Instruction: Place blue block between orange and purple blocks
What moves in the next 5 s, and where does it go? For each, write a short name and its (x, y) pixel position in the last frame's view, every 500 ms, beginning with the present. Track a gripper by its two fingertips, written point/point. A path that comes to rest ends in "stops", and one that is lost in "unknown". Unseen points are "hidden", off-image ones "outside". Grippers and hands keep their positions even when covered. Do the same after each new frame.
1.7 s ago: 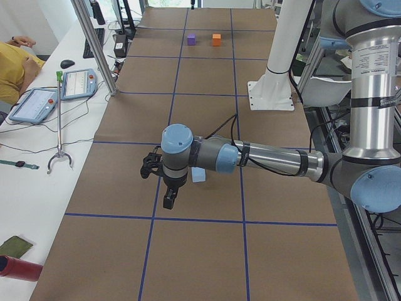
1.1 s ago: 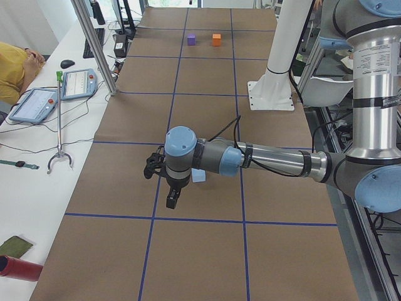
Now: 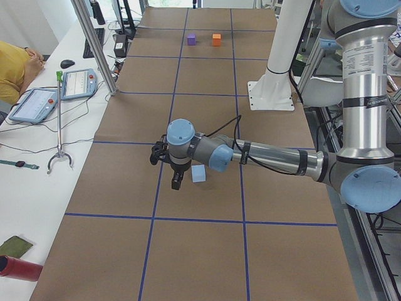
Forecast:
light blue block: (199, 174) (199, 174) (199, 174) (199, 174) (199, 174) (195, 165) (189, 149) (189, 125) (193, 95) (197, 74) (202, 73)
robot's left gripper: (180, 177)/(184, 159) (191, 172)/(192, 156) (194, 178)/(194, 163) (198, 180)/(197, 165) (199, 182)/(198, 167) (200, 180)/(200, 171) (191, 157)/(192, 148) (191, 111)/(193, 104) (191, 88)/(193, 81) (199, 78)/(200, 73) (202, 76)/(203, 69)

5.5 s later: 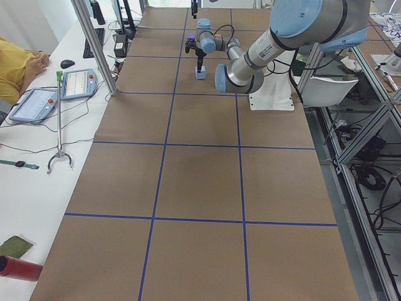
robot's left gripper: (200, 73)/(201, 65) (196, 65)/(196, 56) (195, 85)/(196, 74) (197, 98)/(198, 86) (199, 100)/(200, 88) stops
robot's right gripper: (195, 18)/(193, 14) (193, 31)/(193, 27) (194, 51)/(194, 47) (199, 65)/(199, 60) (203, 70)/(202, 65) (203, 71)/(203, 65) (203, 73)/(203, 67) (203, 76)/(202, 70) (202, 78)/(201, 72) (200, 72)/(200, 68) (201, 43)/(201, 39)

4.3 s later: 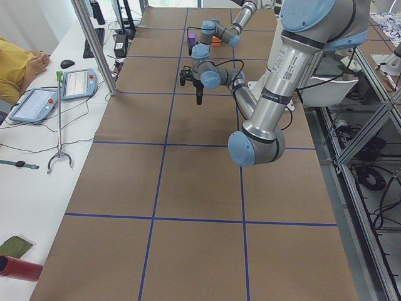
light blue block: hidden hidden hidden (202, 28) (202, 30) (201, 33) (202, 36) (203, 38) stops
robot's right gripper: (201, 76)/(200, 72) (199, 53)/(199, 50) (205, 31)/(205, 28) (203, 32)/(204, 28) (202, 34)/(203, 30) (203, 37)/(204, 33) (205, 39)/(205, 35) (205, 41)/(205, 37) (205, 43)/(205, 39) (204, 44)/(204, 41) (202, 44)/(203, 40)

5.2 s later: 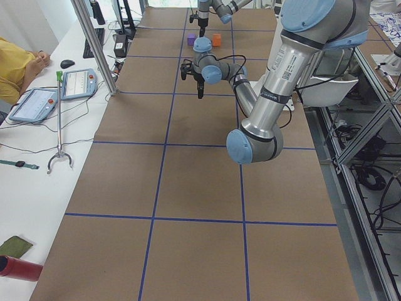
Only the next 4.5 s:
robot's left gripper: (200, 98)/(200, 86) (200, 98)/(200, 85) (196, 99)/(197, 87) (178, 123)/(184, 110) (155, 167)/(167, 150) (147, 206)/(160, 186) (150, 215)/(161, 193) (148, 210)/(159, 188) (148, 208)/(159, 187) (148, 206)/(157, 184)
robot's right gripper: (202, 43)/(204, 38) (203, 37)/(205, 33) (201, 25)/(201, 21) (195, 3)/outside outside outside outside stops

